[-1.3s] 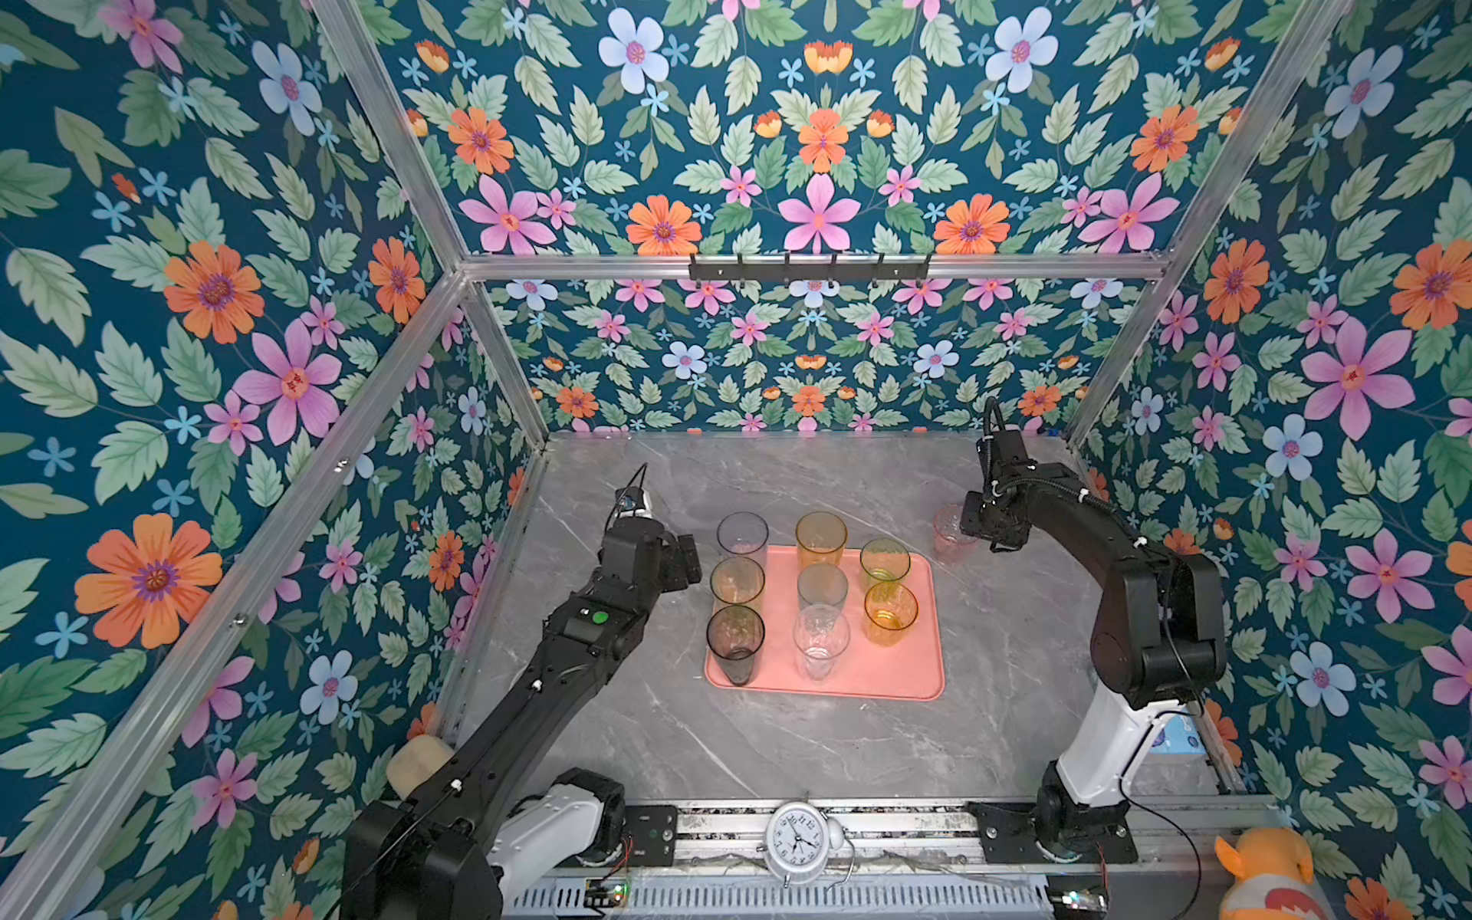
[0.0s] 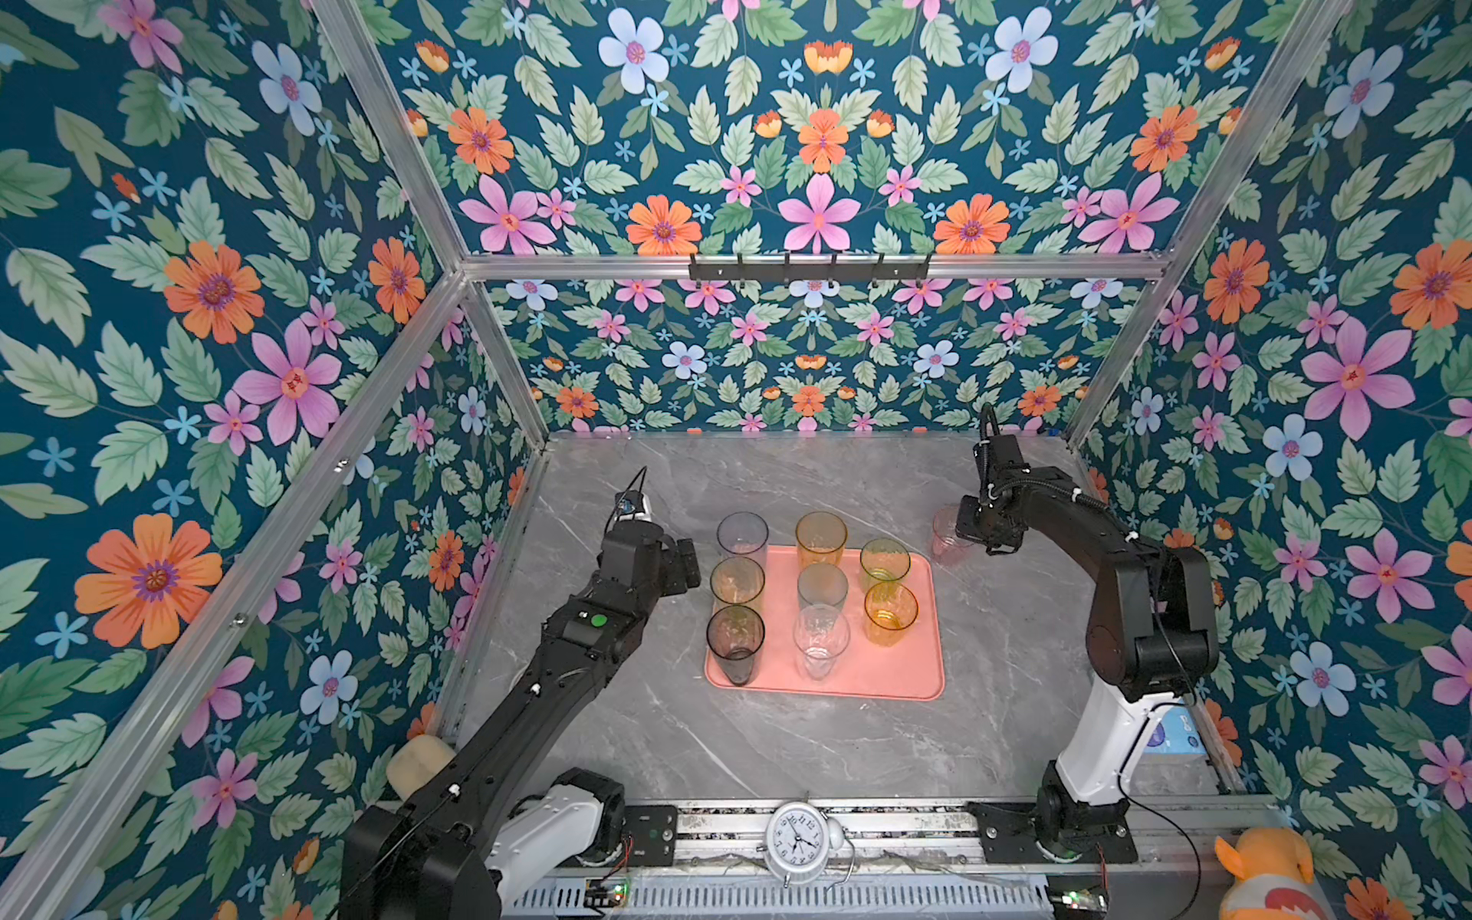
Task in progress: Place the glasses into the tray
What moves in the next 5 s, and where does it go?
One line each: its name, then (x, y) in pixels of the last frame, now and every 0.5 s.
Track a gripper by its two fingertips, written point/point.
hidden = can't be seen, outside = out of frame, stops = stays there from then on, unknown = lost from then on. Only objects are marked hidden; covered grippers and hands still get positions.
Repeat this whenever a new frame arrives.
pink translucent glass: (948, 538) (961, 529) (961, 543) (952, 586) (933, 622) (916, 652) (905, 660) (896, 664) stops
right gripper: (954, 534)/(964, 531) (971, 527)/(980, 524) (973, 540)/(982, 536) (964, 586)/(973, 582) (944, 622)/(954, 618) (927, 652)/(936, 648) (917, 660)/(926, 655) (907, 664)/(917, 659) stops

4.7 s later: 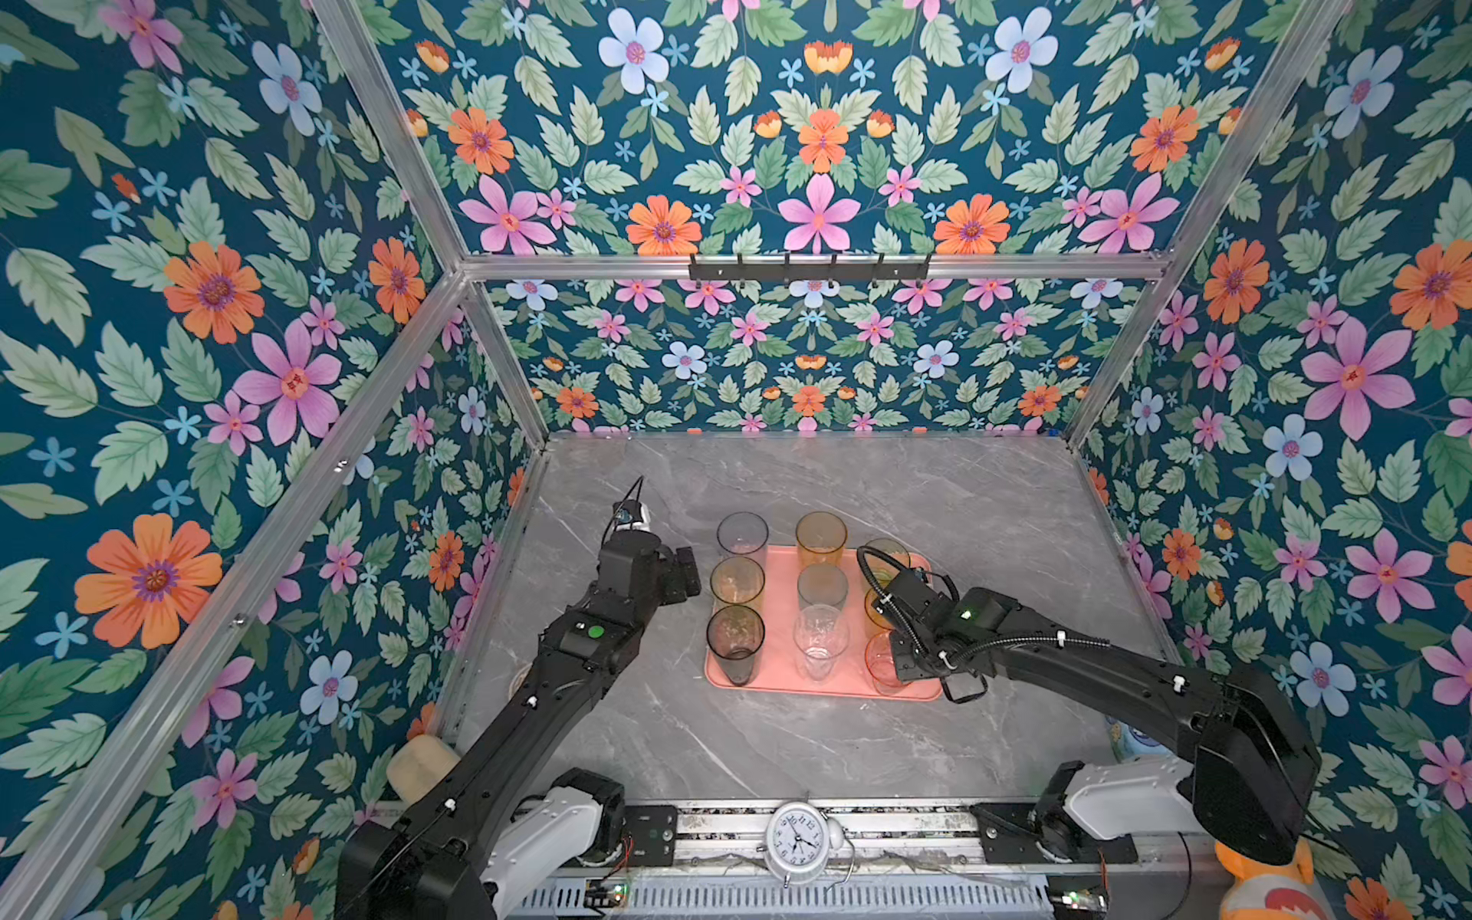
left gripper: (669, 584)/(688, 586) (669, 585)/(688, 587) (669, 586)/(688, 588) (669, 584)/(688, 586) (669, 582)/(688, 584) (649, 563)/(680, 568) (591, 553)/(662, 551) (553, 569)/(634, 553) stops
right gripper: (899, 660)/(909, 655) (897, 660)/(906, 655) (898, 660)/(908, 655) (900, 657)/(917, 649) (901, 650)/(921, 639) (927, 604)/(948, 591) (971, 566)/(1006, 559) (983, 563)/(1043, 558) (986, 562)/(1053, 562) stops

